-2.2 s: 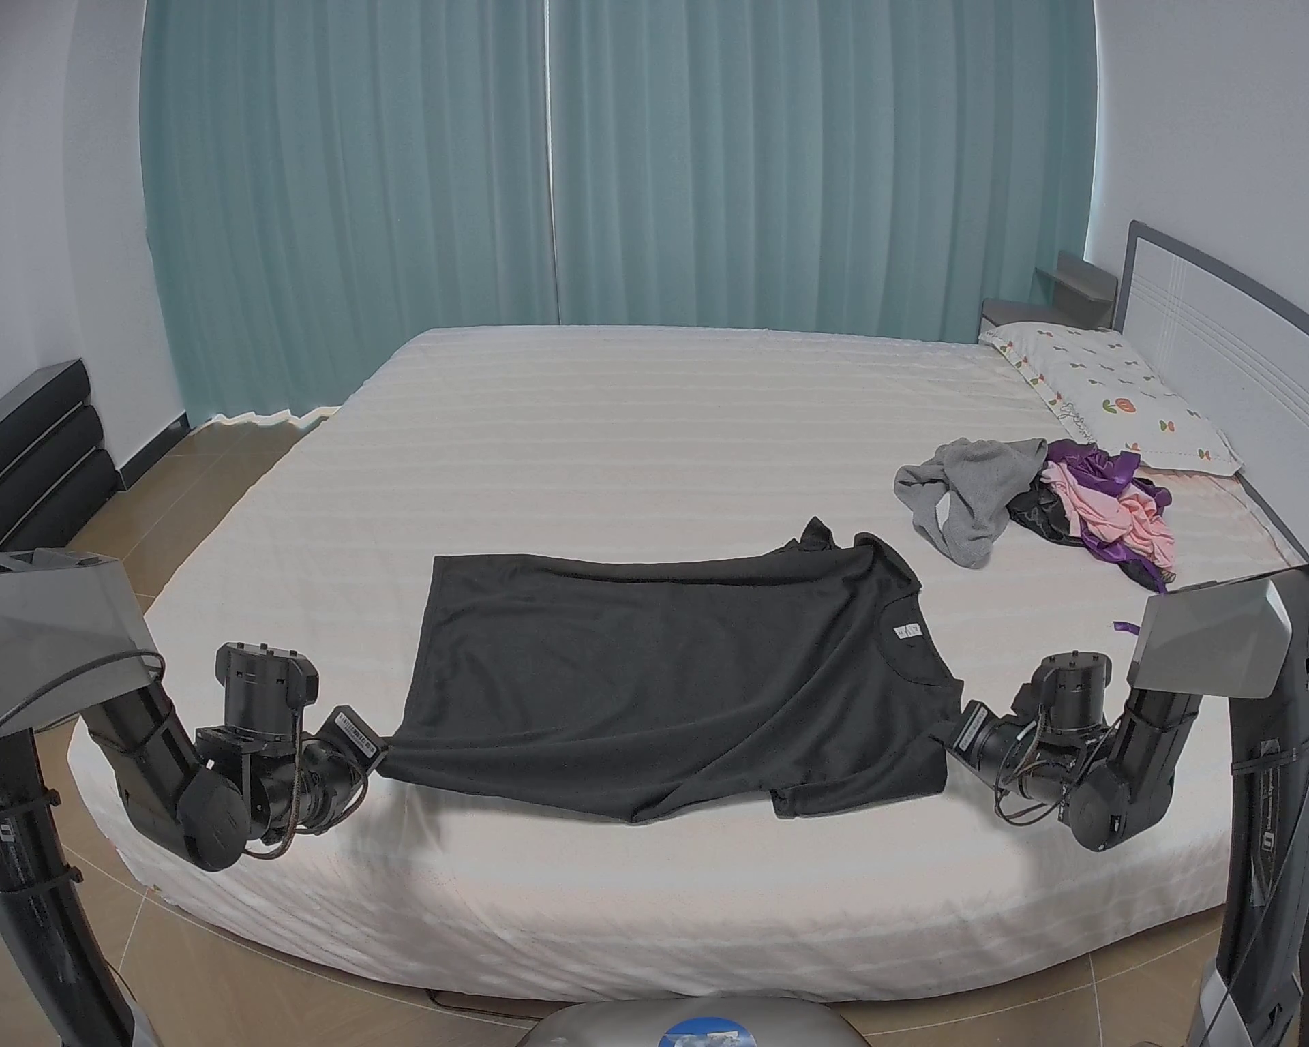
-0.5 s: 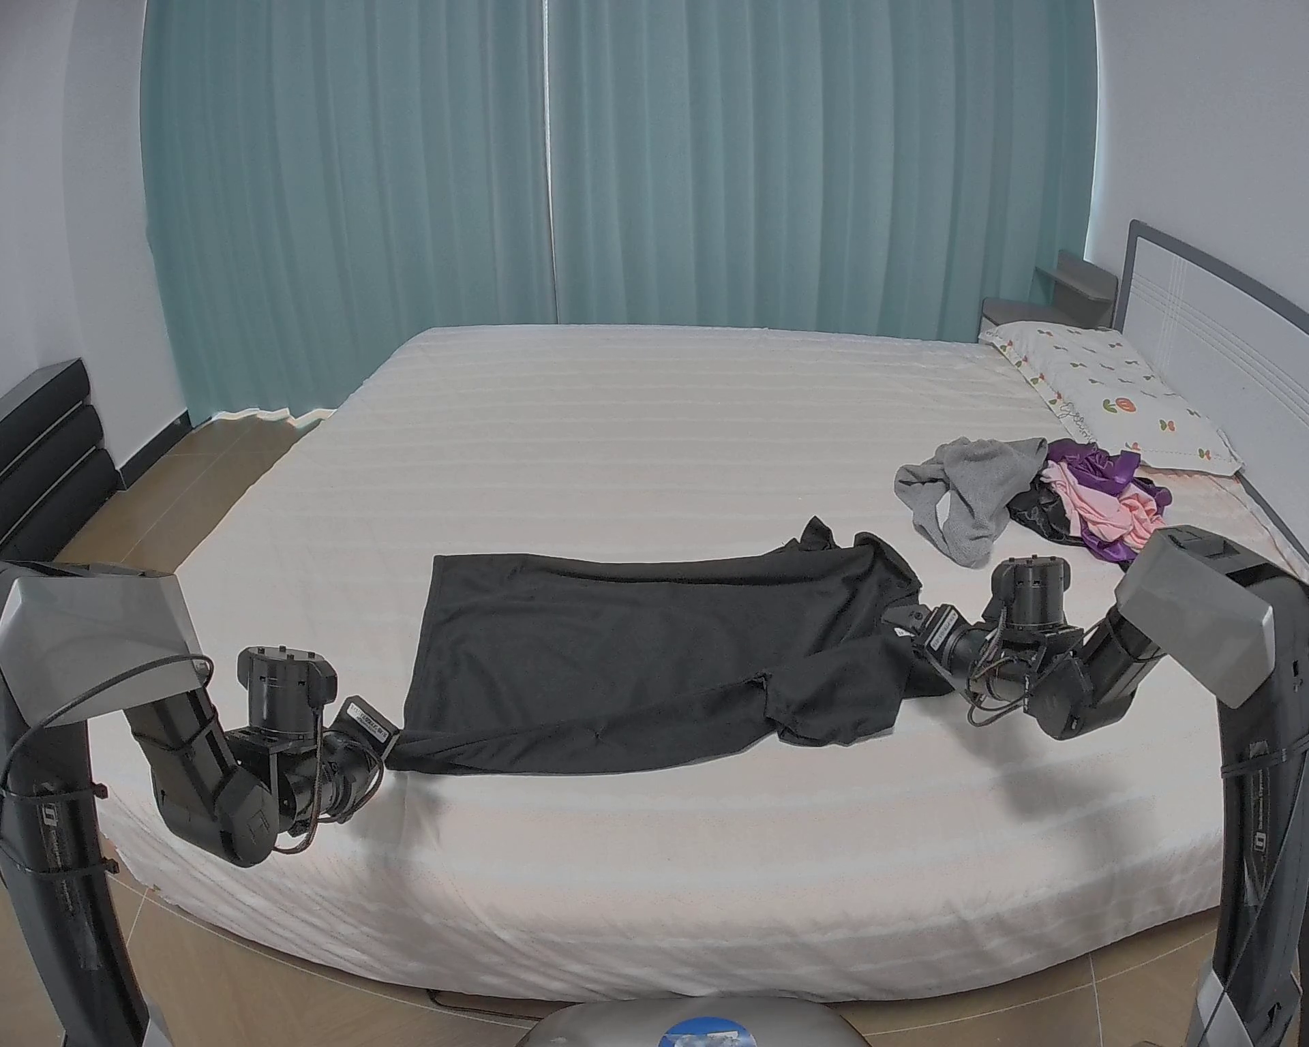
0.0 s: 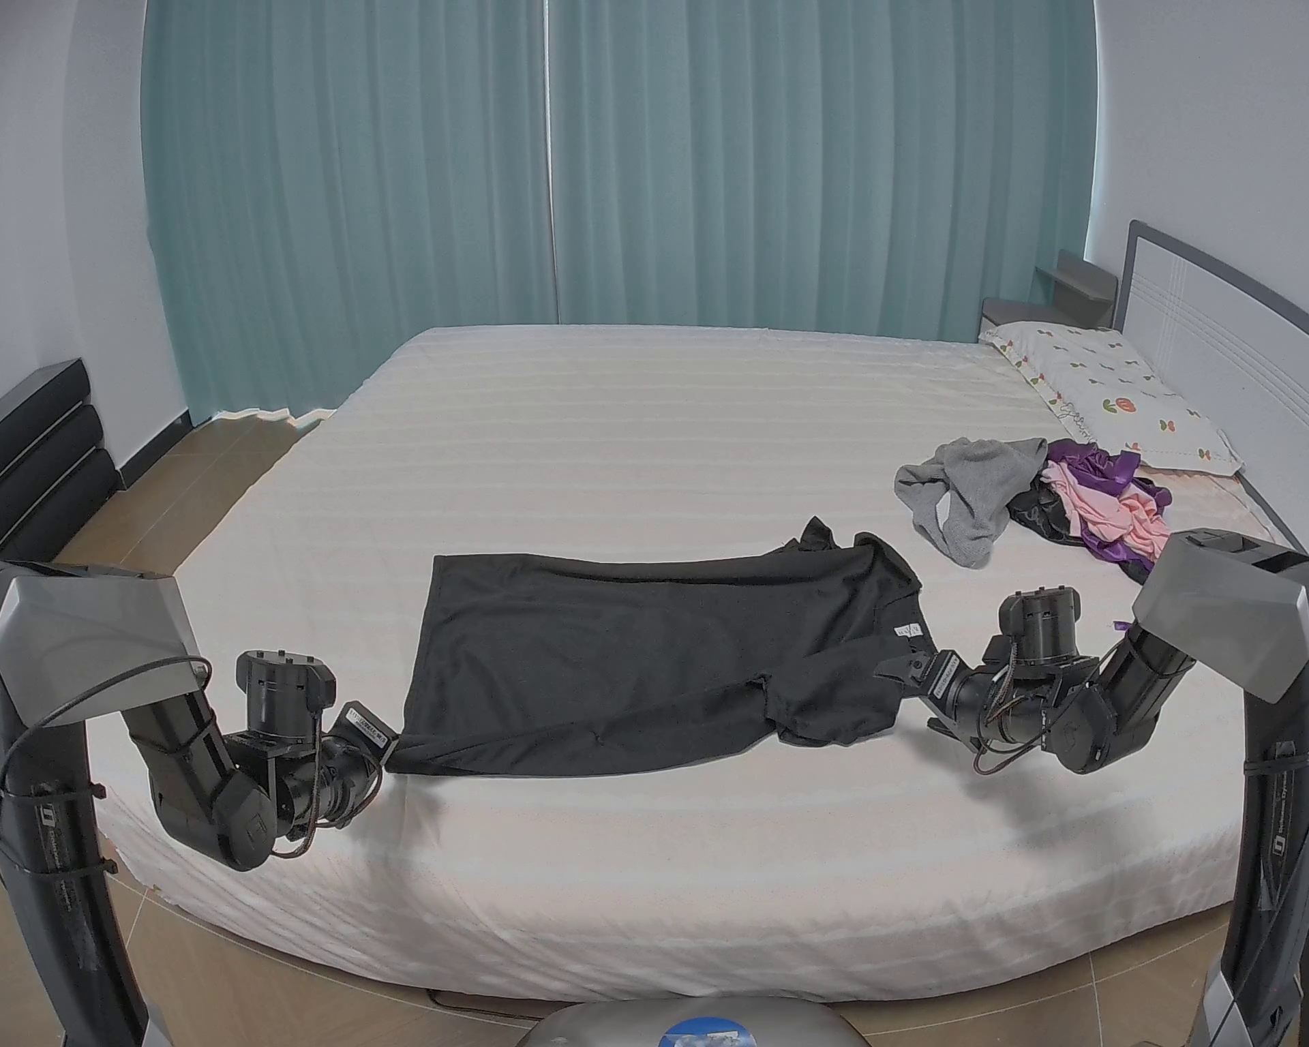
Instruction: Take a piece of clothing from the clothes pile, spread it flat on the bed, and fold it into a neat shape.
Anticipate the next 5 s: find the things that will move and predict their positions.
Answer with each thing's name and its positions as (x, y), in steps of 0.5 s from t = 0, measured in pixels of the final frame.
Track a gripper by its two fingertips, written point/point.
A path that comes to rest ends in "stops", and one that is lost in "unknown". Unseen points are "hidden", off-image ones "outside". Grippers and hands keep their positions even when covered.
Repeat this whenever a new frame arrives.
black T-shirt: (673, 656) (673, 656) (676, 660) (682, 665) (696, 679) (699, 709) (695, 724) stops
robot's left gripper: (386, 752)/(389, 748) (386, 752)/(388, 747) (385, 753)/(388, 749) (368, 753)/(372, 748) (342, 749)/(346, 746) (344, 798)/(348, 796) (365, 847)/(370, 845) (367, 855)/(372, 853) (367, 857)/(371, 855) (363, 864)/(368, 862) (330, 874)/(404, 848)
robot's right gripper: (880, 676)/(931, 725) (855, 688)/(905, 735) (876, 706)/(880, 710) (929, 718)/(931, 721) (991, 783)/(993, 787) (1002, 879)/(1005, 881) (976, 896)/(995, 903) (943, 817)/(1002, 848) (956, 812)/(979, 823) (993, 837)/(996, 839) (966, 826)/(1022, 853)

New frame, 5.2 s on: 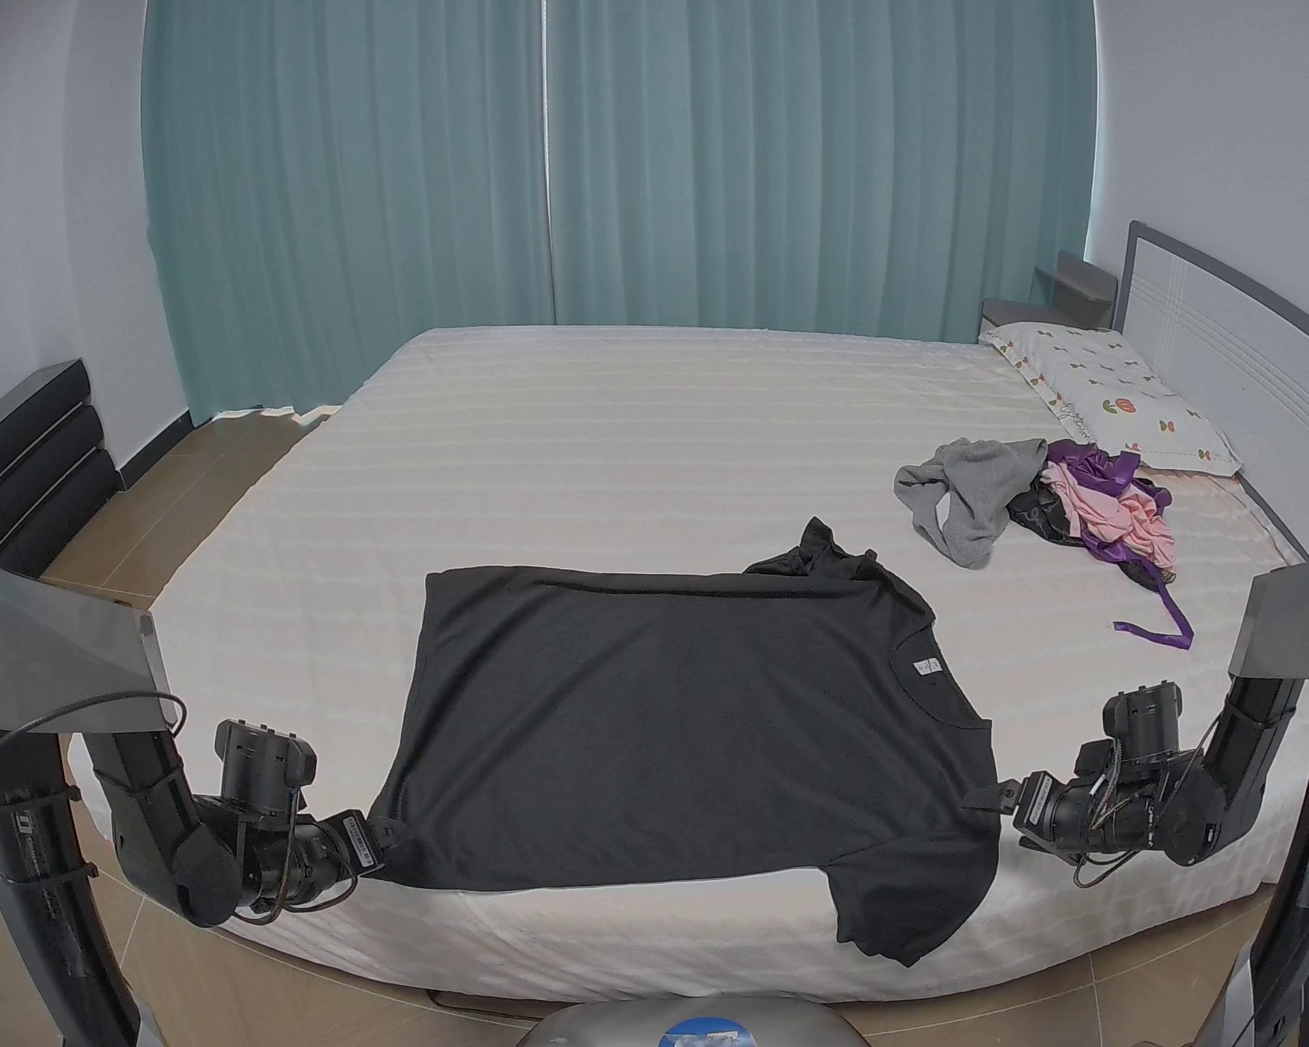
black T-shirt: (697, 734) (697, 734) (697, 754) (704, 765) (713, 774) (721, 782) (724, 804) stops
robot's left gripper: (325, 865)/(403, 835) (324, 835)/(399, 796) (326, 830)/(399, 789) (326, 824)/(399, 783) (327, 818)/(398, 772) (326, 814)/(397, 768) (333, 811)/(404, 763) (351, 812)/(418, 757) (361, 814)/(425, 755) (361, 815)/(425, 758) (355, 762)/(414, 700)
robot's right gripper: (966, 807)/(1023, 843) (977, 774)/(1027, 821) (974, 777)/(1024, 824) (974, 768)/(1023, 815) (976, 758)/(1023, 807) (973, 736)/(1020, 785) (960, 671)/(1010, 721) (928, 634)/(993, 659) (906, 615)/(969, 635) (940, 615)/(944, 616) (957, 603)/(960, 605)

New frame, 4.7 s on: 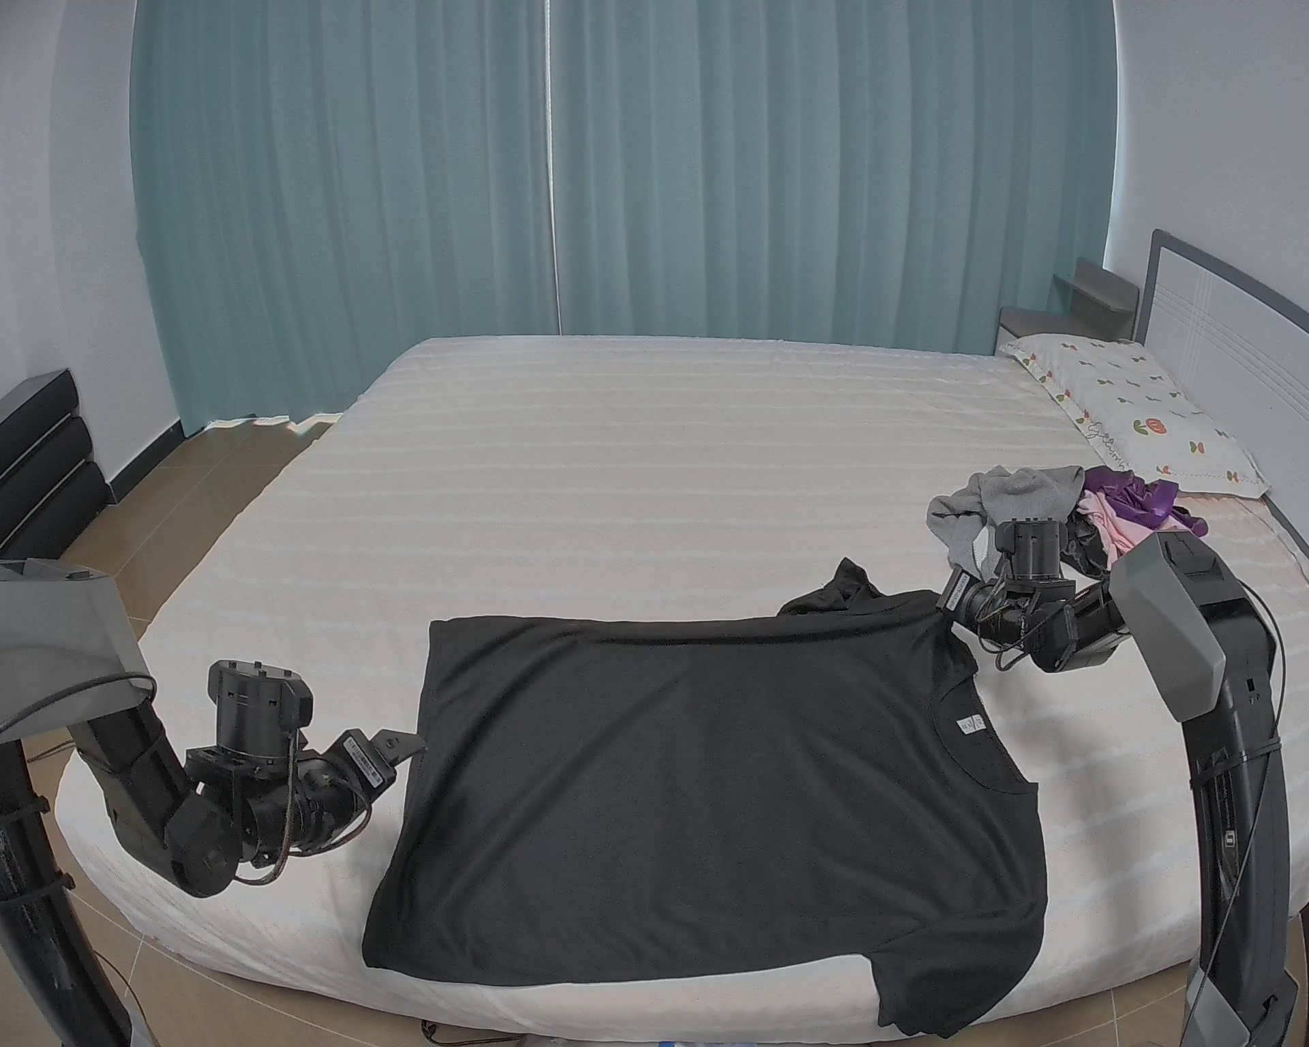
black T-shirt: (724, 802) (726, 802) (726, 802) (726, 802) (726, 802) (720, 791) stops
robot's left gripper: (356, 807)/(418, 748) (369, 716)/(426, 652) (413, 622)/(466, 564) (432, 633)/(484, 583) (444, 628)/(465, 608) (435, 585)/(438, 582) (421, 575)/(424, 572) (419, 595)/(431, 583) (387, 624)/(438, 573) (345, 687)/(398, 631) (327, 816)/(379, 754)
robot's right gripper: (949, 607)/(952, 609) (957, 605)/(959, 607) (955, 609)/(958, 611) (953, 608)/(956, 611) (952, 609)/(955, 611) (957, 575)/(959, 577) (951, 555)/(953, 558) (927, 572)/(949, 589) (932, 574)/(983, 615) (963, 639)/(1011, 689) (998, 716)/(1037, 774)

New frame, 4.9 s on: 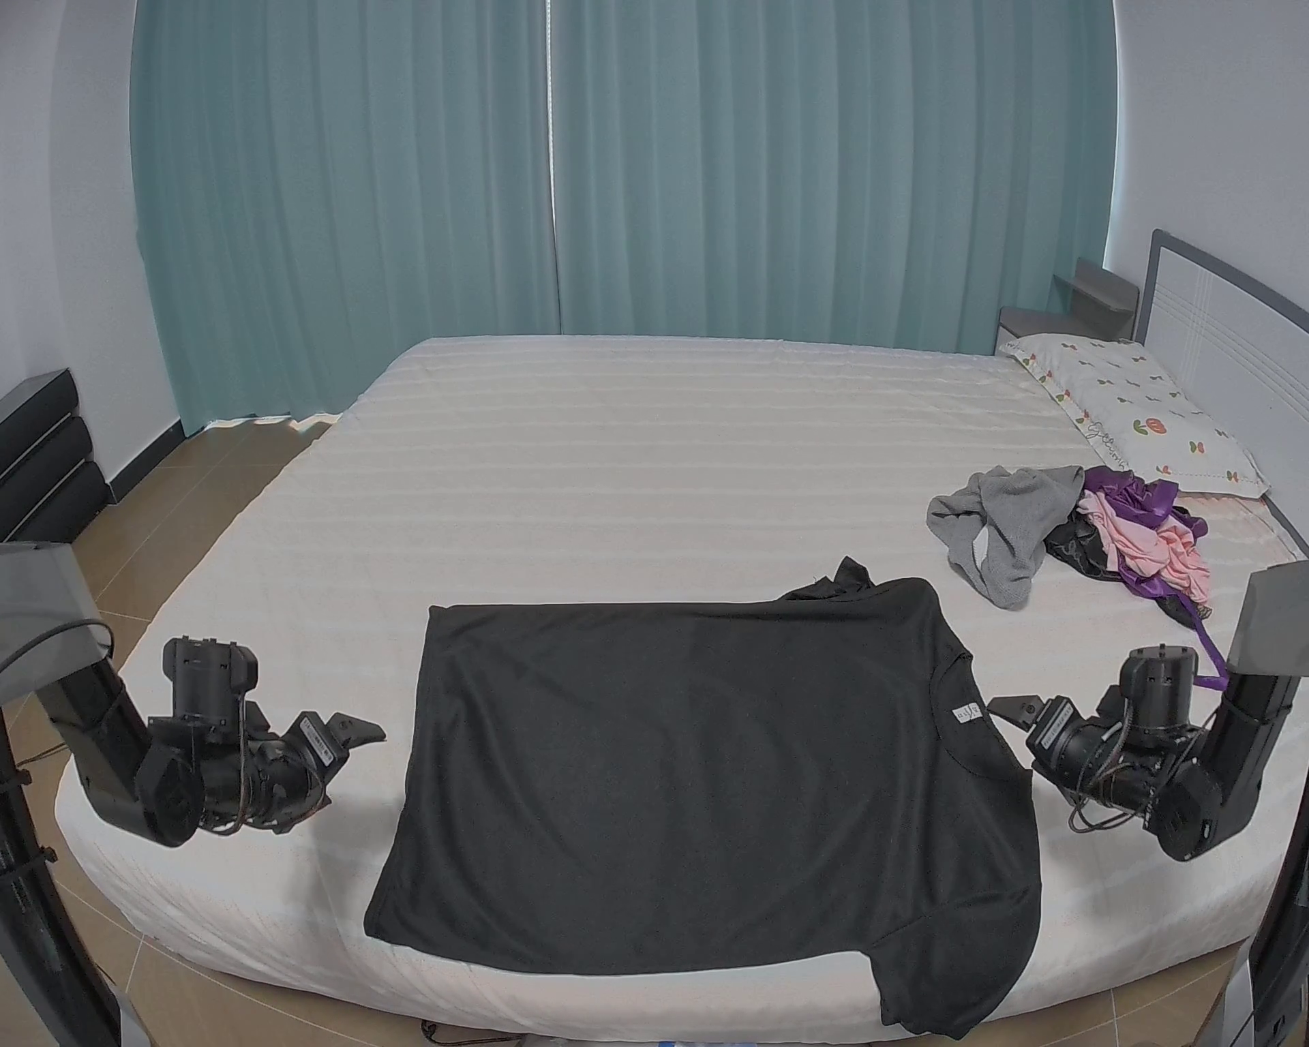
black T-shirt: (718, 787) (718, 765) (711, 759) (676, 758) (673, 756) (673, 755) (673, 753) (672, 741) (671, 725) stops
robot's left gripper: (328, 798)/(382, 737) (332, 843)/(381, 779) (339, 846)/(387, 778) (340, 846)/(388, 778) (339, 856)/(389, 792) (331, 871)/(390, 816) (326, 871)/(384, 815) (324, 868)/(382, 813) (329, 857)/(386, 801) (334, 859)/(396, 810) (360, 843)/(368, 837)
robot's right gripper: (992, 711)/(1035, 767) (1002, 758)/(1037, 816) (997, 778)/(1034, 835) (991, 787)/(1029, 842) (990, 789)/(1029, 844) (983, 797)/(1023, 851) stops

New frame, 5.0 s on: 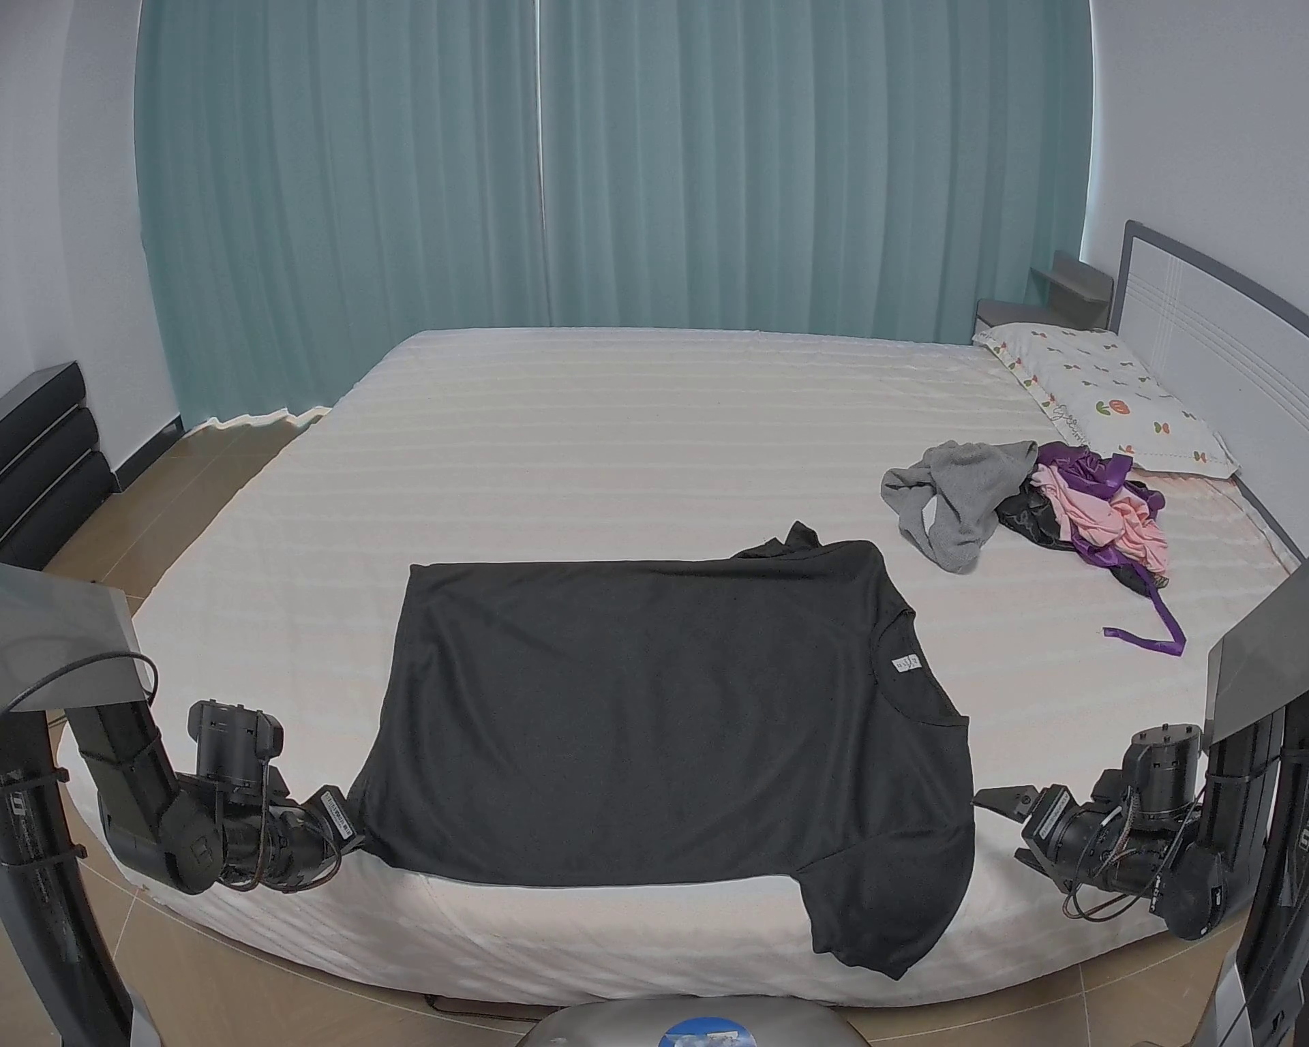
robot's left gripper: (360, 843)/(368, 837) (337, 855)/(341, 852) stops
robot's right gripper: (978, 802)/(1019, 855) (964, 807)/(1007, 858) (940, 789)/(986, 836) (954, 772)/(956, 775) (943, 744)/(945, 747) (927, 719)/(947, 737) (929, 742)/(980, 781) (922, 811)/(974, 839) (909, 826)/(962, 852) (909, 823)/(942, 838) (961, 858)/(964, 860)

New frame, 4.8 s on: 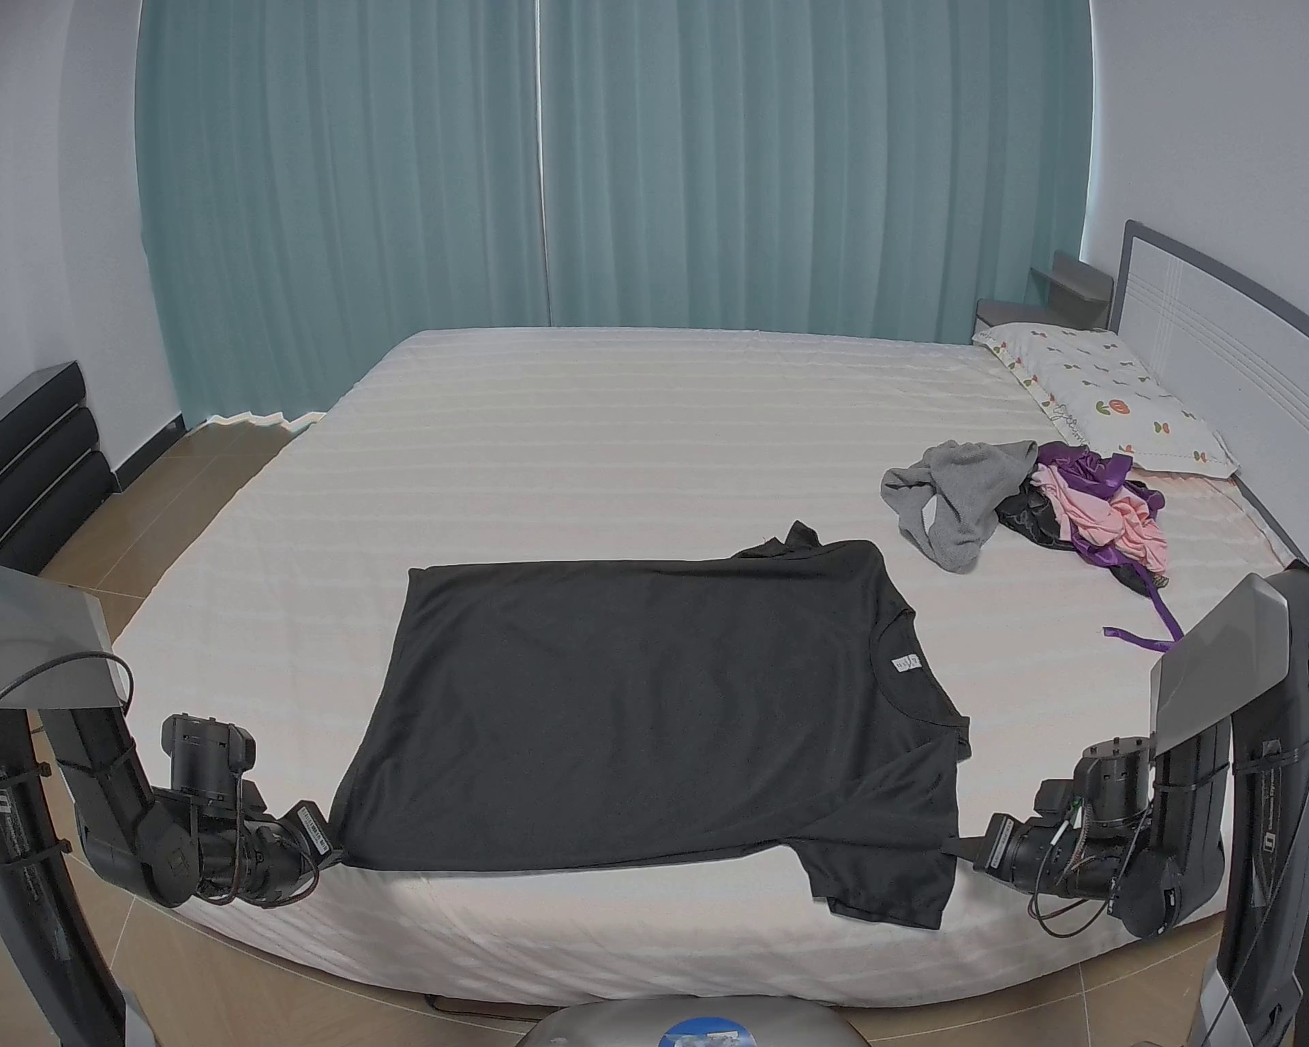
black T-shirt: (665, 716) (669, 720) (674, 736) (680, 758) (683, 776) (683, 795) (680, 767) (678, 756) stops
robot's left gripper: (341, 858)/(344, 856) (336, 857)/(339, 855) (330, 869)/(334, 867) (312, 908)/(317, 908) (314, 929)/(318, 929) (296, 951)/(301, 952) (294, 861)/(299, 860) (307, 796)/(311, 795) (314, 796)/(318, 794) (324, 800)/(329, 799) (343, 783)/(348, 782)
robot's right gripper: (945, 847)/(948, 849) (972, 862)/(975, 863) (989, 900)/(992, 902) (1001, 920)/(1005, 921) (1016, 949)/(1019, 949) (1027, 965)/(1031, 965) (1033, 896)/(1036, 897) (1019, 829)/(1022, 830) (1000, 793)/(1004, 794) (994, 785)/(997, 786) (971, 771)/(974, 772)

